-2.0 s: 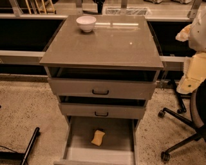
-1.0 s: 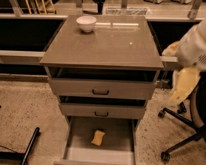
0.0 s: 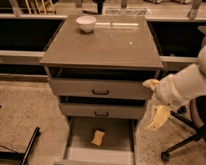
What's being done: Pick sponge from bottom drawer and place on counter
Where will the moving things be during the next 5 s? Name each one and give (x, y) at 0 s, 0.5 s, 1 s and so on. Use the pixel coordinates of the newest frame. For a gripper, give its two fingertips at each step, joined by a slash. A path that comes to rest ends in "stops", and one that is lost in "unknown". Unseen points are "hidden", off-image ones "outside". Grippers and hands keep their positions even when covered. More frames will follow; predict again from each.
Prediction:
robot gripper with yellow fingers: (143, 84)/(148, 129) (132, 94)/(131, 135) (128, 97)/(123, 136) (126, 99)/(118, 136) (119, 104)/(109, 138) (119, 116)/(109, 147) (119, 124)/(110, 154) (117, 125)/(109, 156) (116, 127)/(109, 157) (114, 129)/(108, 156) (111, 129)/(104, 154)

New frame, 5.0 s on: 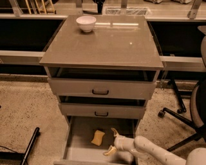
yellow sponge: (98, 138) (98, 138) (98, 138) (98, 138) (98, 138) (94, 139) (92, 142) (93, 143) (94, 142) (96, 138) (97, 134)
robot gripper with yellow fingers: (111, 129)/(104, 154) (109, 128)/(99, 151) (108, 129)/(98, 149) (105, 129)/(96, 149) (103, 131)/(96, 148) (99, 133)/(96, 145) (95, 137)/(95, 141) (96, 137)/(96, 140) (98, 136)/(98, 138) (99, 130)/(100, 133) (100, 126)/(101, 128)

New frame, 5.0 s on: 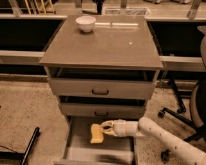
yellow sponge: (97, 134) (96, 131) (94, 126) (94, 128) (94, 121) (95, 110) (95, 99) (93, 94) (92, 90) (92, 81) (94, 63)
robot gripper with yellow fingers: (100, 126)/(101, 128) (99, 124)/(99, 126) (97, 118)/(98, 120) (97, 121)/(97, 123) (97, 115)/(97, 117) (97, 104)/(97, 107) (98, 94)/(97, 96) (96, 89)/(95, 92) (95, 85)/(94, 88) (96, 76)/(95, 79) (100, 58)/(99, 61)

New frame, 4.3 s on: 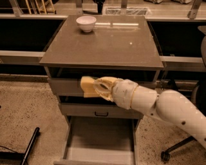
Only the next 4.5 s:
yellow sponge: (91, 87) (93, 69) (96, 51) (99, 38) (104, 35) (107, 33) (113, 41) (118, 49) stops
black wheeled office chair: (198, 111) (198, 111) (198, 111) (198, 111) (198, 111) (198, 111) (197, 114) (196, 119) (196, 130) (201, 146)
robot gripper with yellow fingers: (94, 82)/(93, 85) (99, 64)/(97, 67) (103, 45)/(101, 48) (108, 31)/(105, 35) (113, 28)/(110, 32) (117, 25)/(113, 30) (126, 17)/(108, 39) (134, 10)/(103, 49) (134, 10)/(104, 50) (139, 3)/(112, 49)

